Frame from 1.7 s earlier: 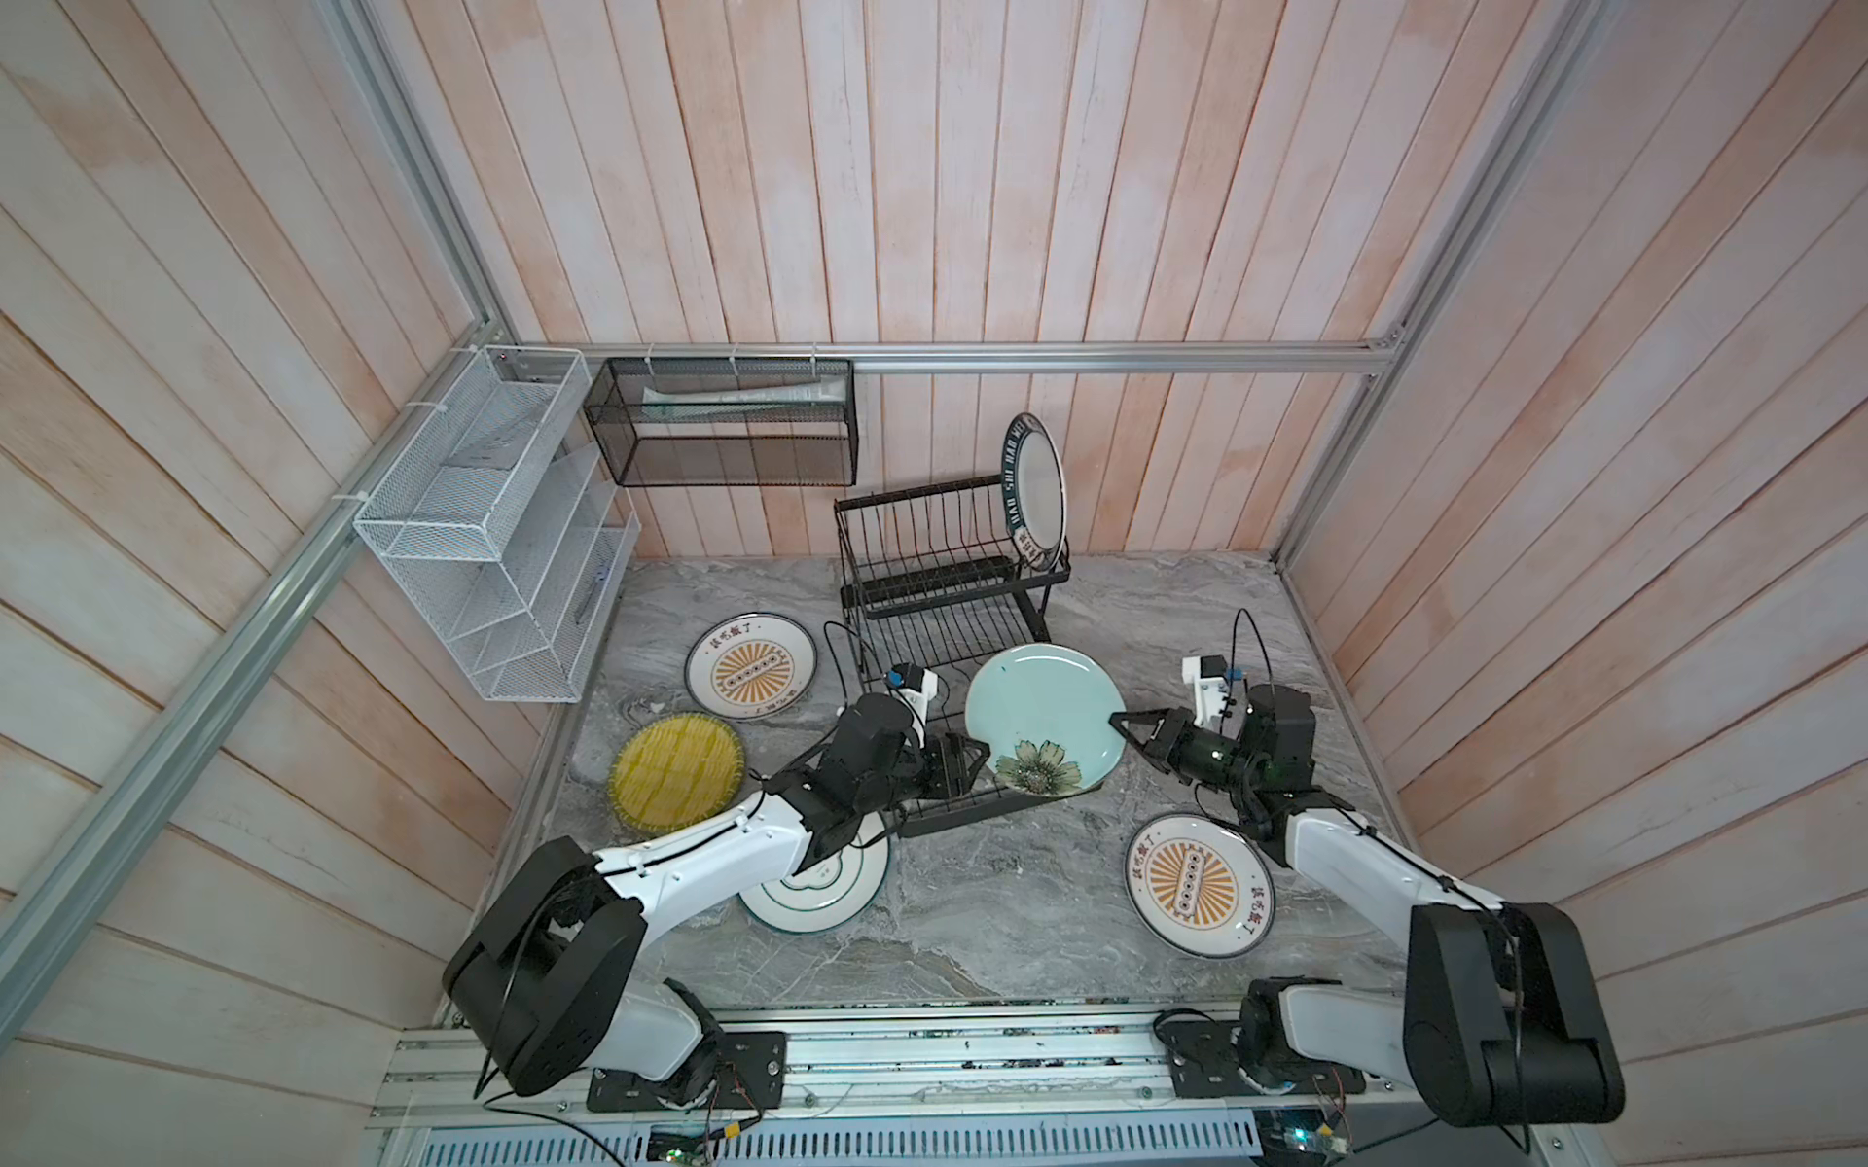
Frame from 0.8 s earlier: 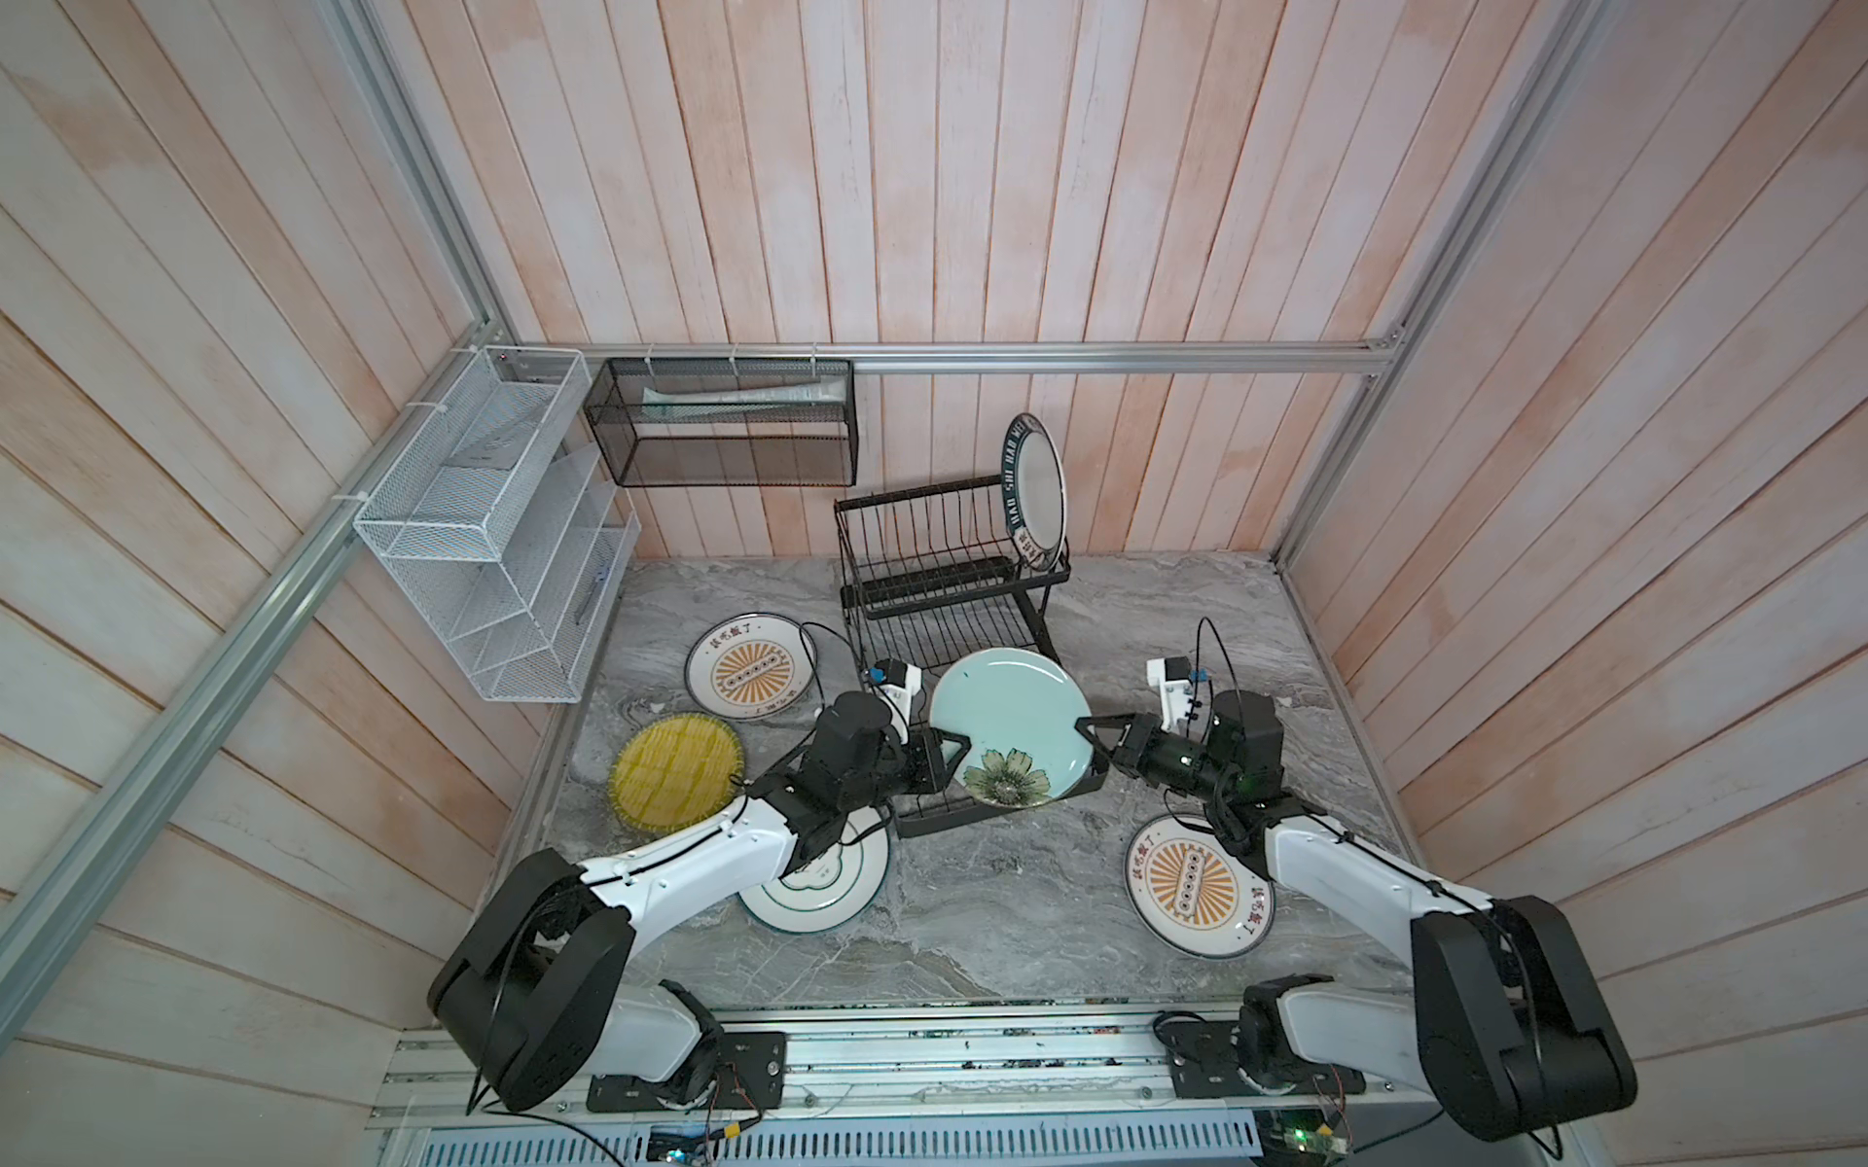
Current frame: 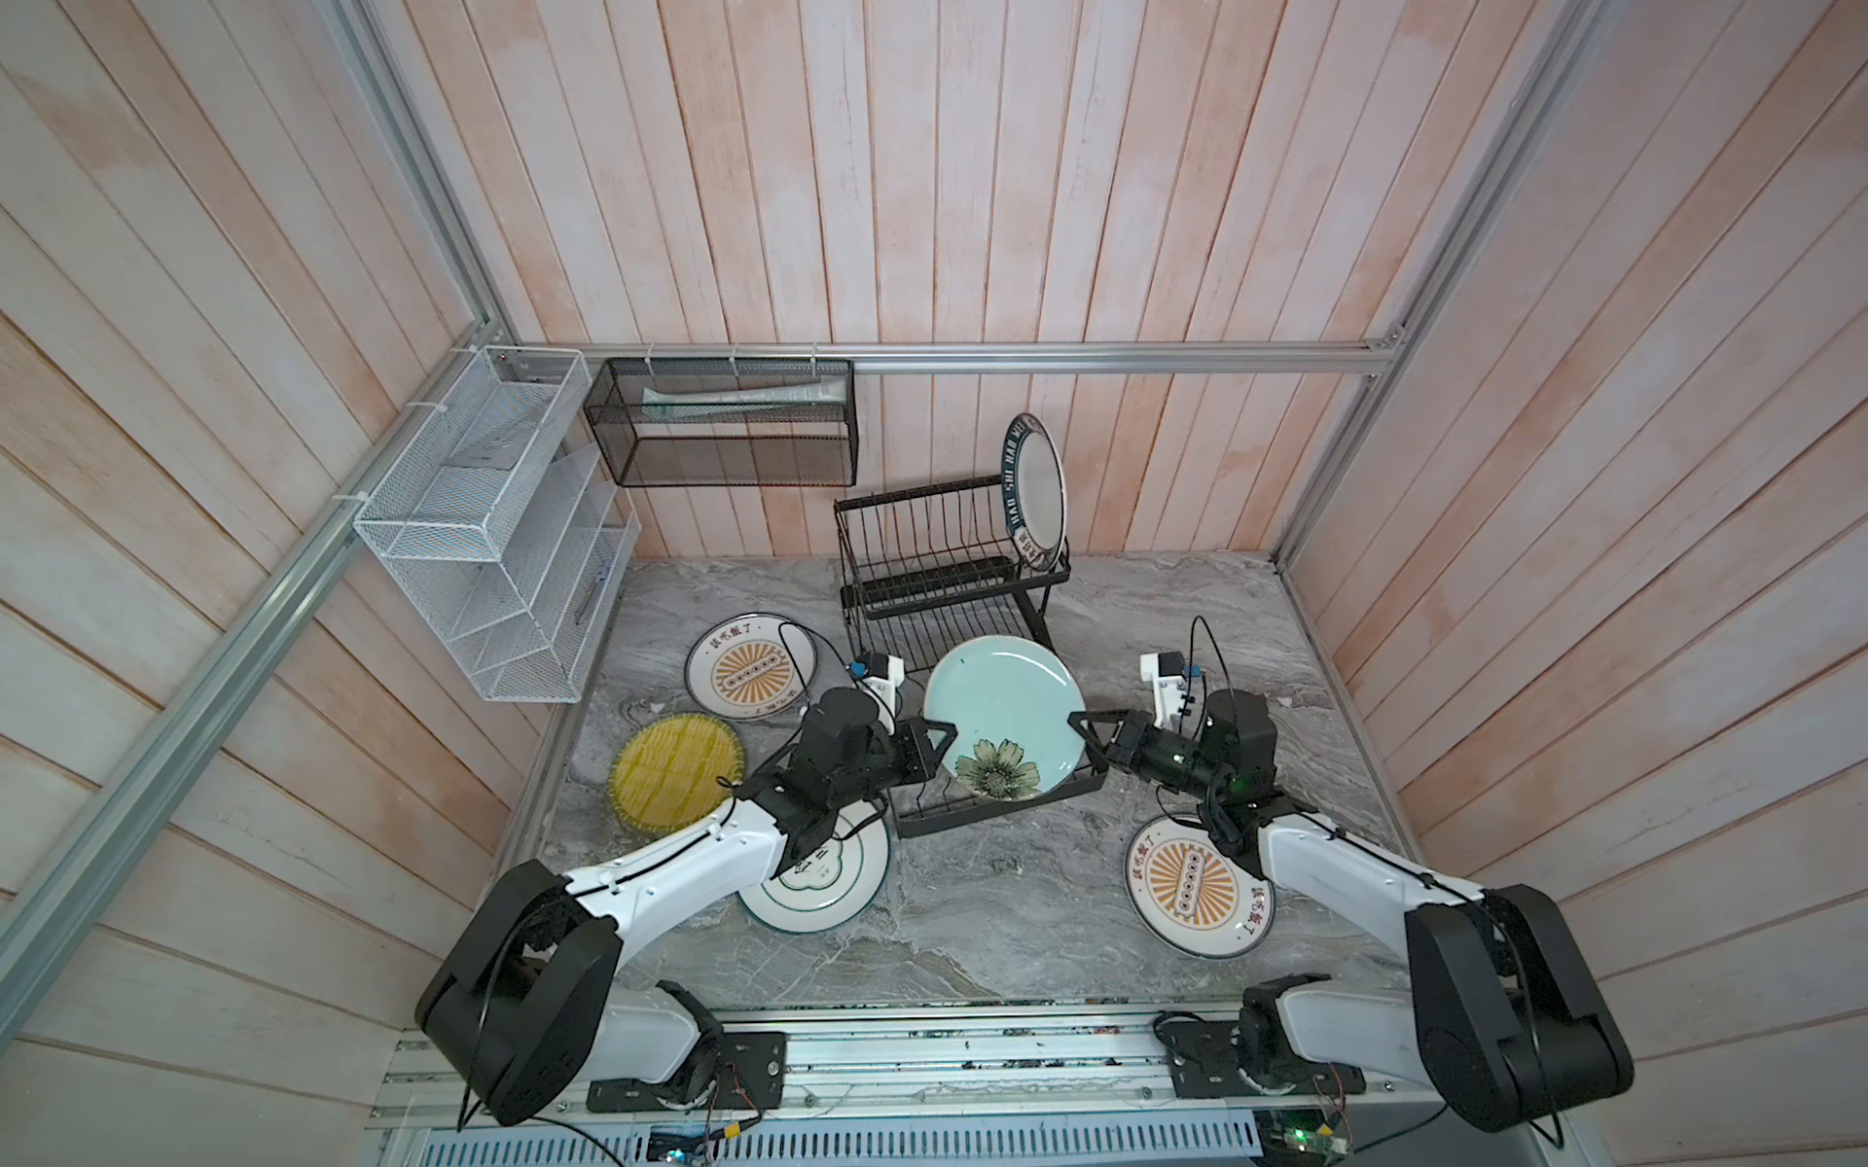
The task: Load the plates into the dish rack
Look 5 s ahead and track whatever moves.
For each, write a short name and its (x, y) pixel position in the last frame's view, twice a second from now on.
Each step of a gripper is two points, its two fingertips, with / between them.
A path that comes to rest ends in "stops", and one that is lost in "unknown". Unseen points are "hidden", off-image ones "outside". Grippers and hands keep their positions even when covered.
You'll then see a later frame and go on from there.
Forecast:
mint green flower plate: (1004, 718) (1002, 716) (1000, 714) (992, 707) (984, 700) (981, 694) (977, 693) (975, 691) (965, 703) (960, 715) (980, 708)
robot's left gripper: (951, 734)/(957, 732) (946, 731)/(950, 730) (946, 725)/(949, 725) (935, 710)/(938, 709) (928, 714)/(930, 713) (923, 710)/(926, 709) (921, 709)/(923, 708) (920, 709)/(922, 708) (915, 717)/(924, 713) (920, 726)/(942, 719) (917, 722)/(941, 717)
robot's right gripper: (1069, 718)/(1070, 719) (1061, 720)/(1064, 722) (1050, 718)/(1054, 722) (1036, 700)/(1040, 703) (1026, 701)/(1031, 704) (1020, 697)/(1024, 700) (1019, 696)/(1022, 698) (1019, 696)/(1022, 697) (1014, 700)/(1016, 702) (1005, 714)/(1007, 715) (1027, 707)/(1030, 707)

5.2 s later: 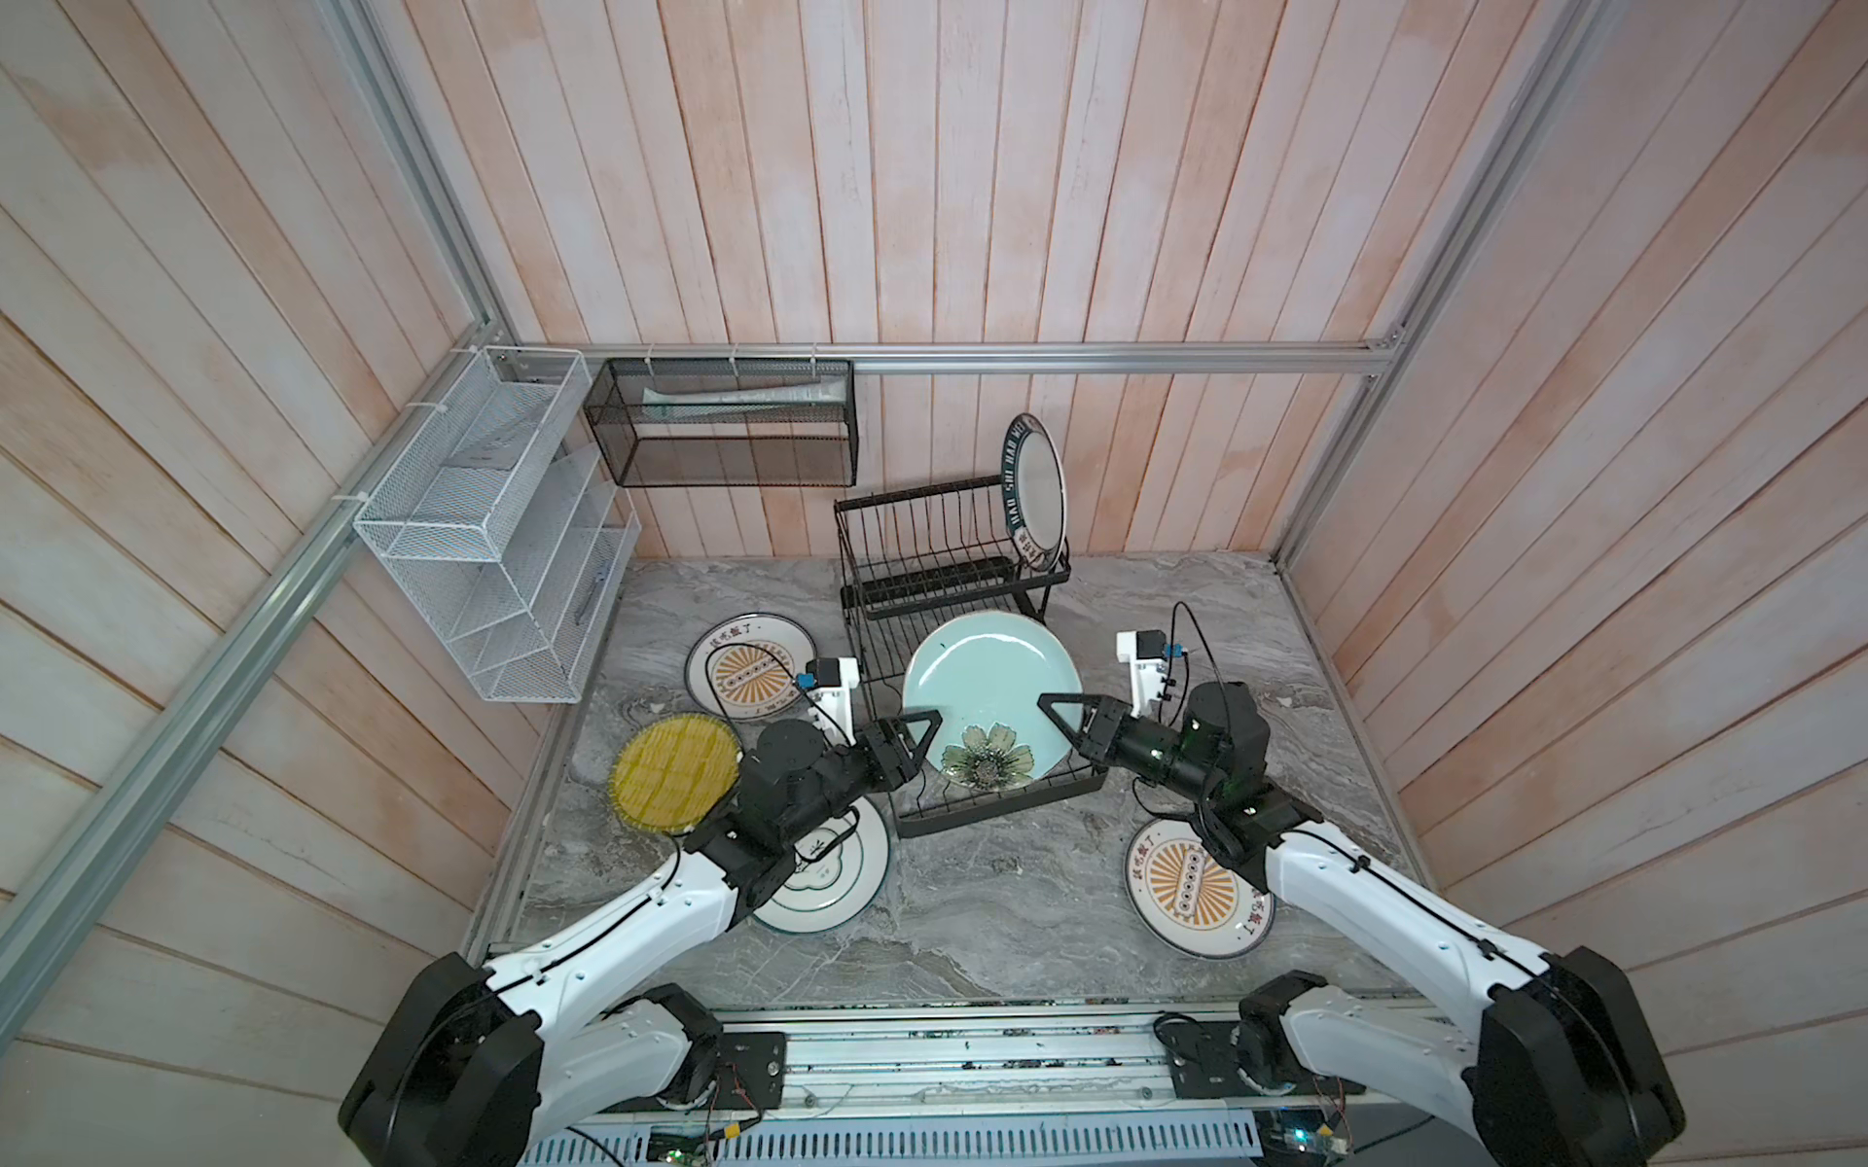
mint green flower plate: (992, 700) (1011, 627) (1029, 554) (1026, 506) (1017, 473) (1002, 471) (987, 466) (989, 459) (998, 458) (998, 479) (998, 494)
robot's right gripper: (1042, 698)/(1046, 699) (1068, 643)/(1072, 644) (1084, 559)/(1089, 560) (1068, 486)/(1075, 487) (1060, 464)/(1069, 464) (1040, 449)/(1049, 449) (1017, 427)/(1024, 426) (1022, 419)/(1029, 418) (1027, 417)/(1034, 415) (1017, 444)/(1024, 442) (1013, 455)/(1019, 453)

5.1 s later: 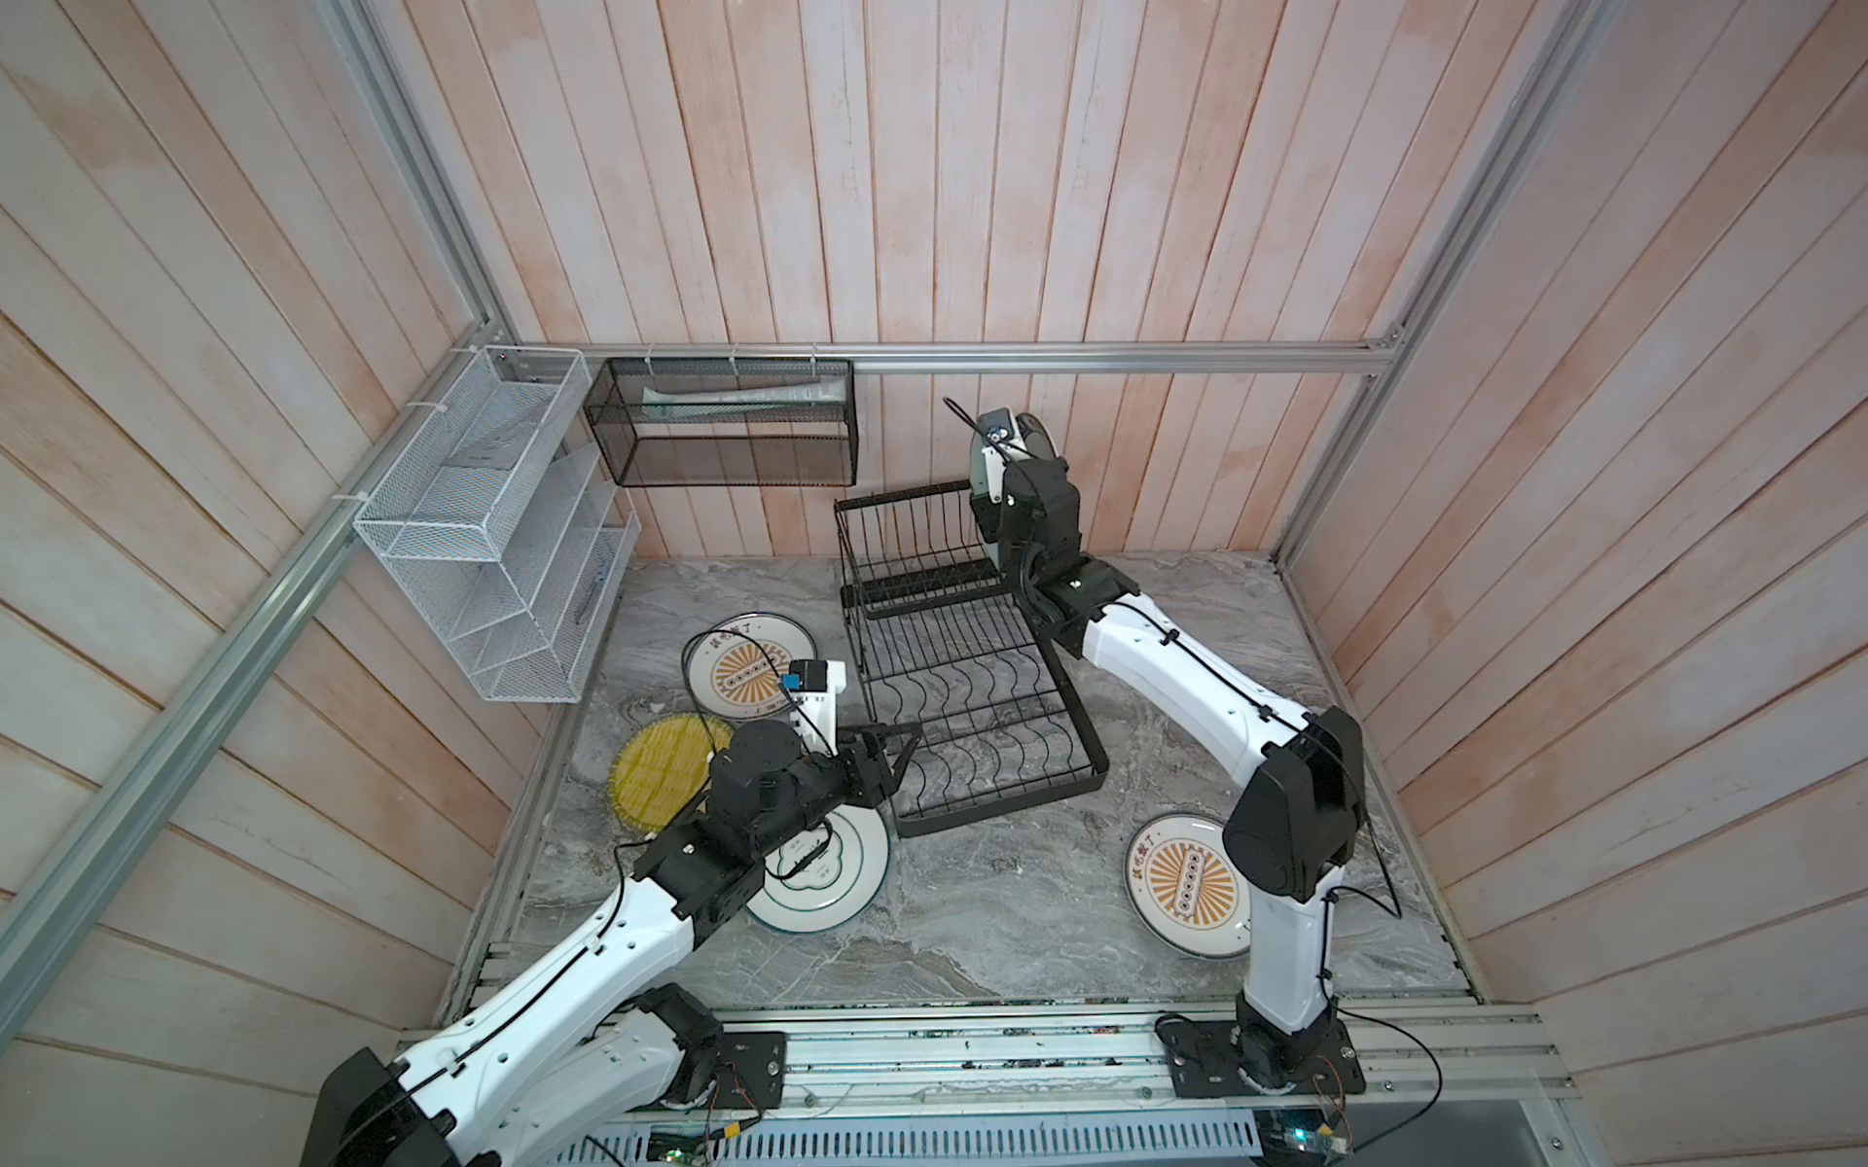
robot's left gripper: (888, 728)/(920, 730) (888, 728)/(920, 730) (888, 728)/(920, 730) (891, 724)/(922, 726) (894, 728)/(923, 730) (910, 736)/(939, 736) (929, 744)/(959, 745) (954, 758)/(983, 759) (993, 791)/(1022, 793) (1083, 835)/(1114, 842) (1120, 859)/(1153, 867)
robot's right gripper: (1011, 458)/(1018, 456) (1011, 464)/(1020, 462) (1004, 451)/(1040, 444) (1006, 429)/(1061, 420) (1105, 448)/(1154, 435) (1093, 550)/(1112, 534) (1089, 613)/(1111, 605) (1098, 690)/(1126, 689) (1130, 720)/(1162, 727) (1158, 745)/(1192, 762) (1173, 754)/(1203, 775)

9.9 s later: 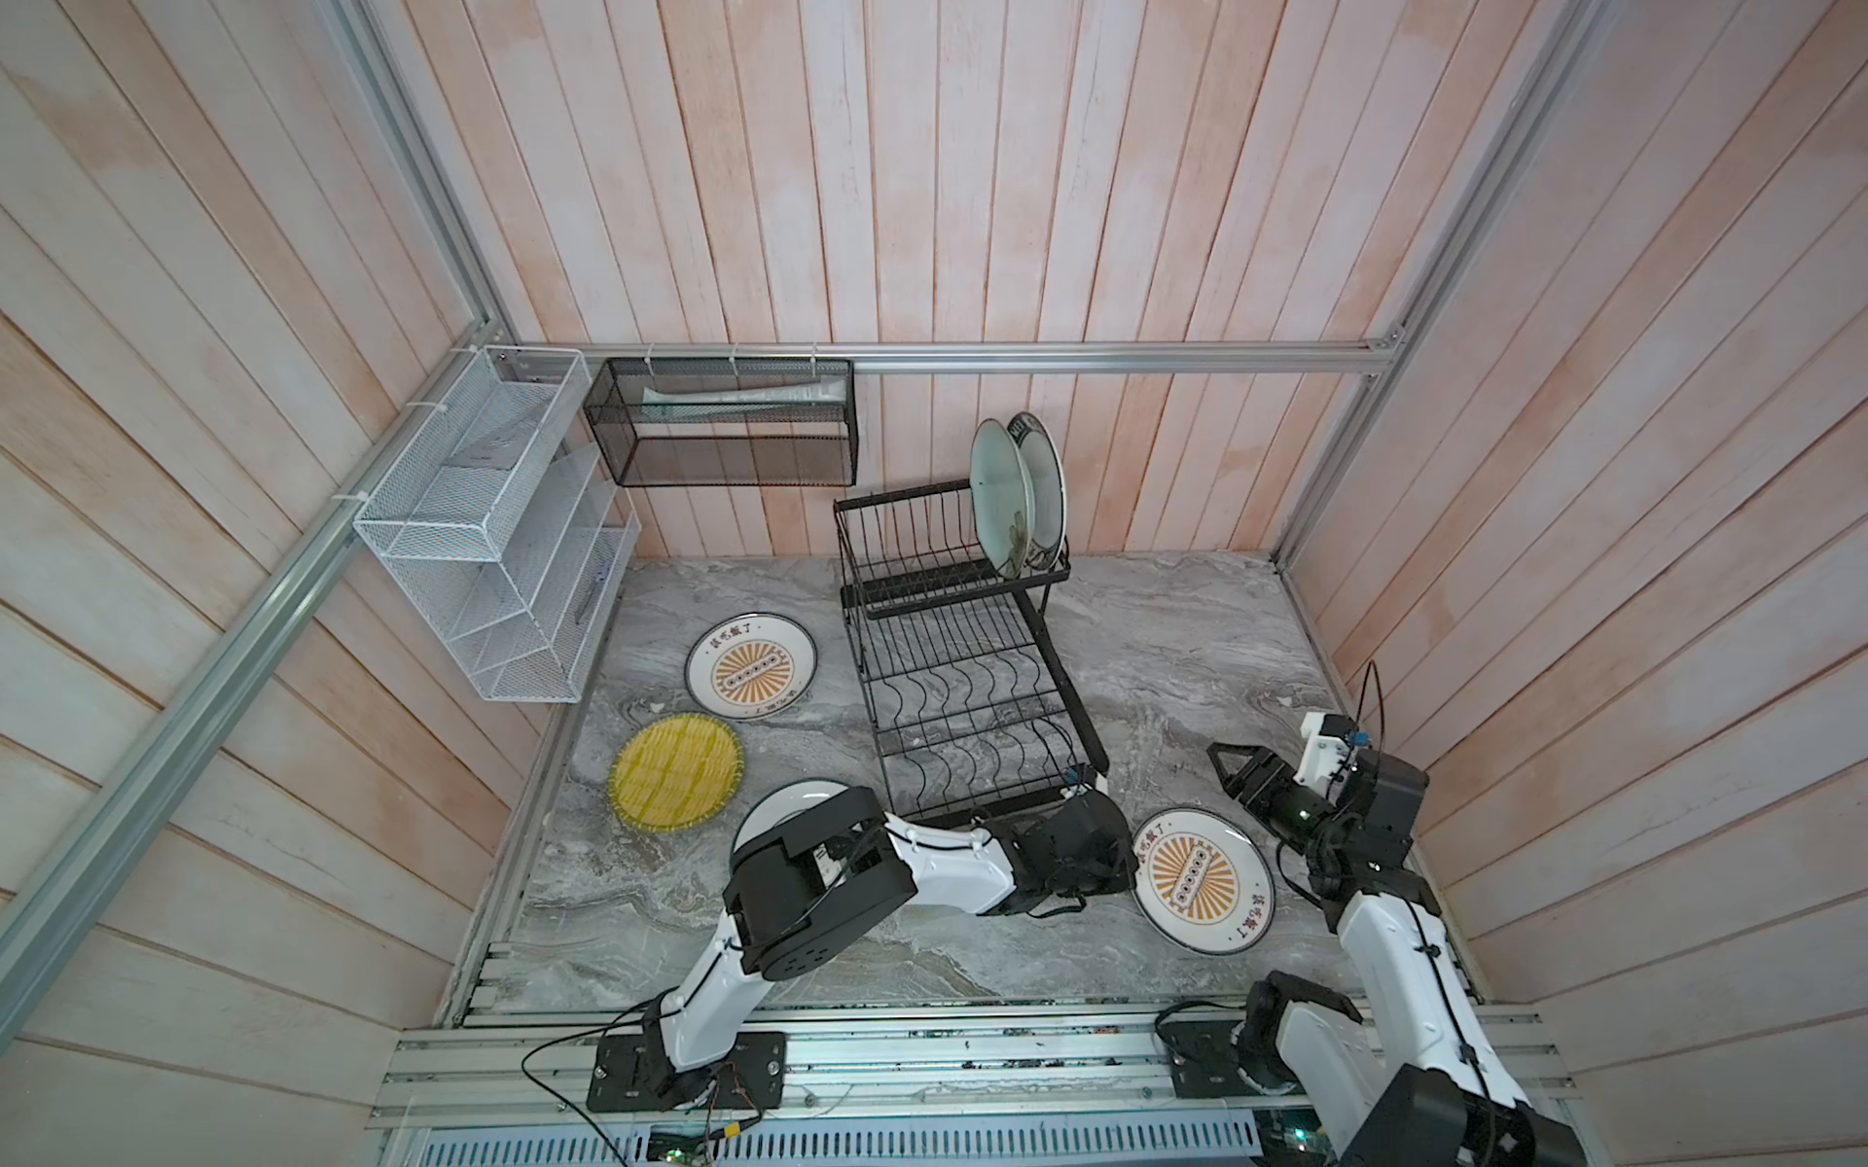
white plate with orange sunburst: (1203, 878) (1194, 866) (1191, 847) (1188, 824) (1167, 792) (1109, 753) (1054, 726) (1042, 709) stops
robot's left gripper: (1135, 863)/(1136, 863) (1132, 848)/(1132, 848) (1128, 828)/(1129, 828) (1126, 809)/(1127, 808) (1106, 776)/(1107, 776) (1045, 746)/(1046, 746) (992, 726)/(992, 726) (978, 712)/(979, 711) stops
robot's right gripper: (1213, 748)/(1237, 772) (1216, 743)/(1239, 766) (1220, 738)/(1242, 760) (1220, 735)/(1242, 757) (1226, 727)/(1248, 749) (1221, 727)/(1240, 749) (1189, 739)/(1203, 757) (1128, 742)/(1142, 758) (1085, 713)/(1096, 723) (1068, 716)/(1075, 722) (1068, 717)/(1072, 720)

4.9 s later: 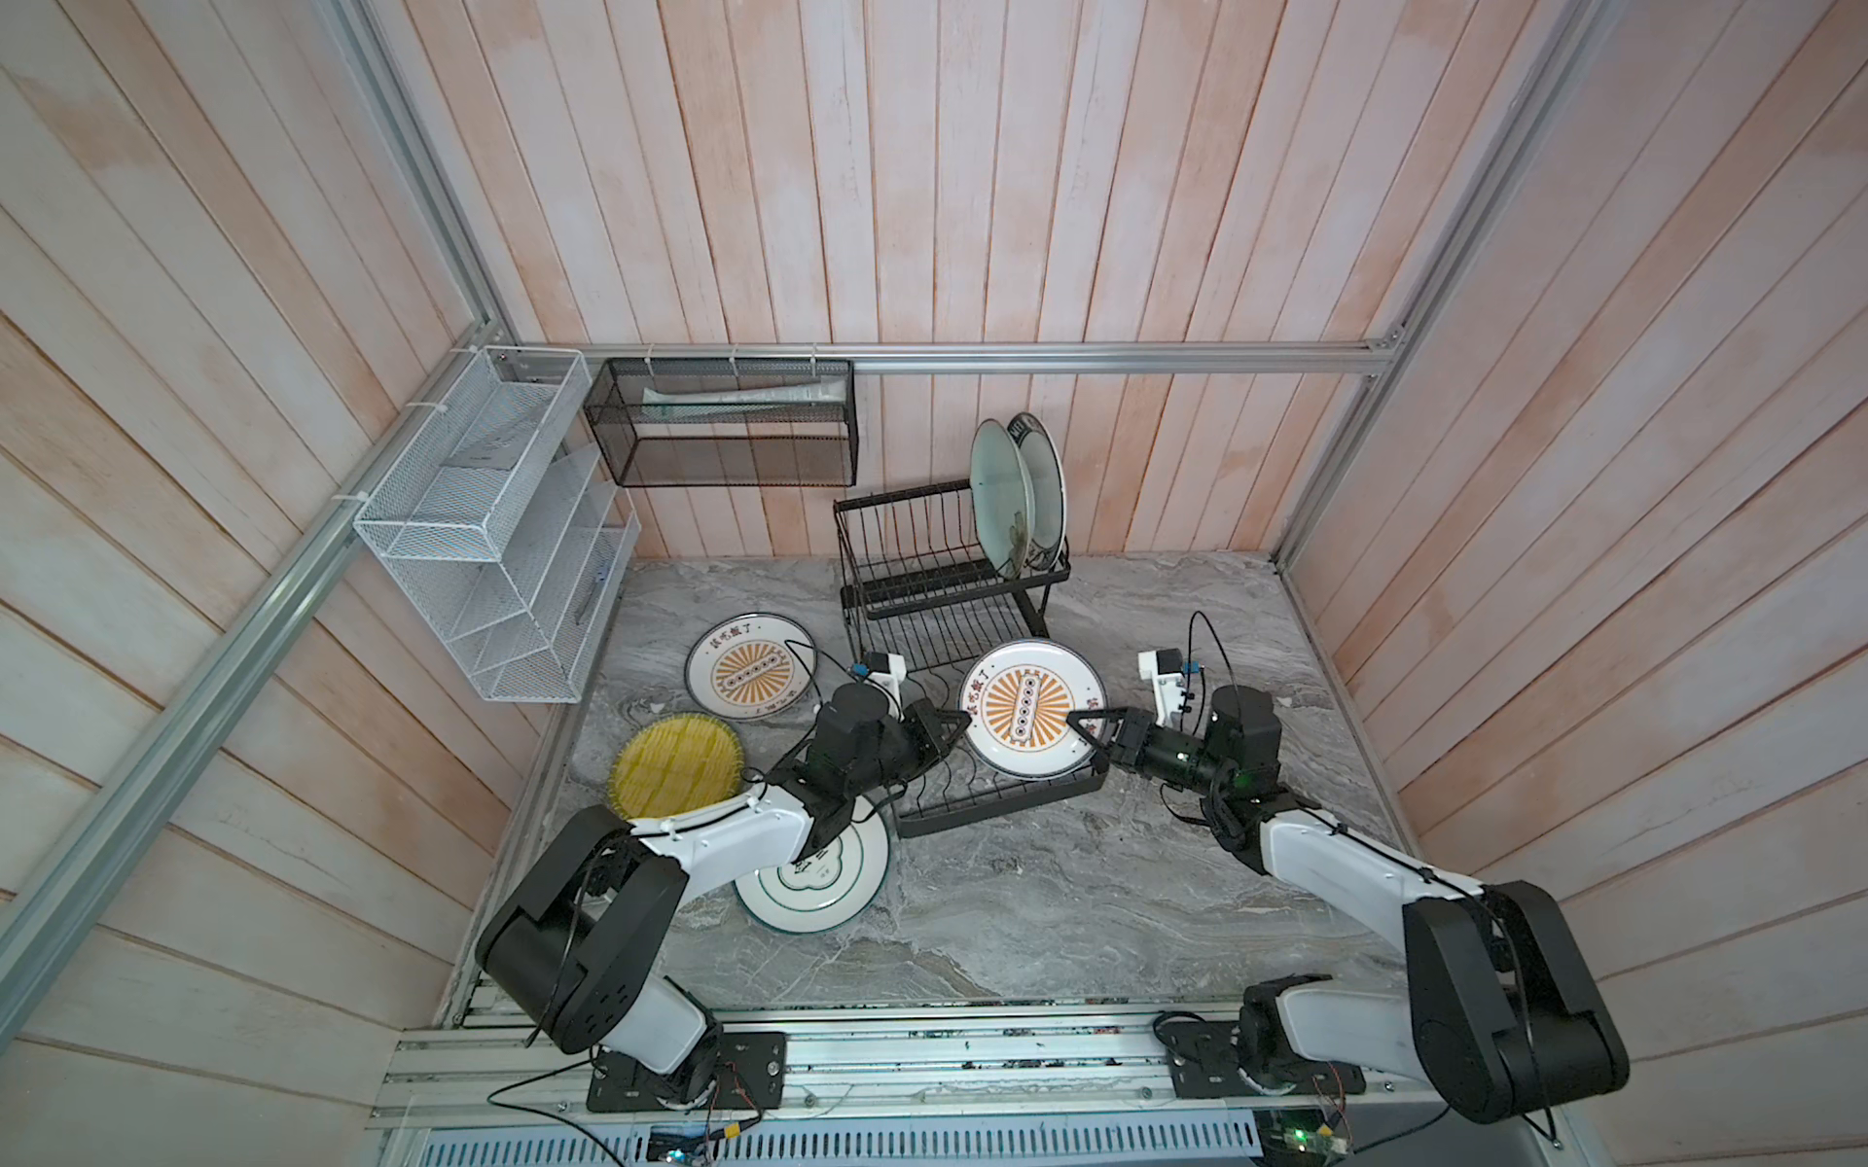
white plate with orange sunburst: (1033, 709) (1029, 705) (1022, 707) (1019, 699) (1023, 685) (1030, 671) (1042, 578) (1009, 520) (986, 490) (975, 492) (968, 498)
robot's left gripper: (968, 718)/(969, 718) (966, 719)/(967, 719) (952, 719)/(965, 710) (931, 719)/(949, 707) (912, 732)/(934, 721) (912, 728)/(936, 723) (920, 736)/(945, 734) (911, 738)/(936, 737) (905, 744)/(930, 743) (913, 746)/(938, 745) (924, 754)/(950, 754)
robot's right gripper: (1068, 718)/(1073, 721) (1068, 714)/(1070, 715) (1060, 714)/(1062, 716) (1059, 703)/(1061, 704) (1064, 701)/(1066, 701) (1074, 673)/(1077, 673) (1088, 585)/(1091, 585) (1051, 529)/(1056, 529) (1018, 499)/(1023, 498) (1000, 494)/(1005, 493) (979, 487)/(983, 485)

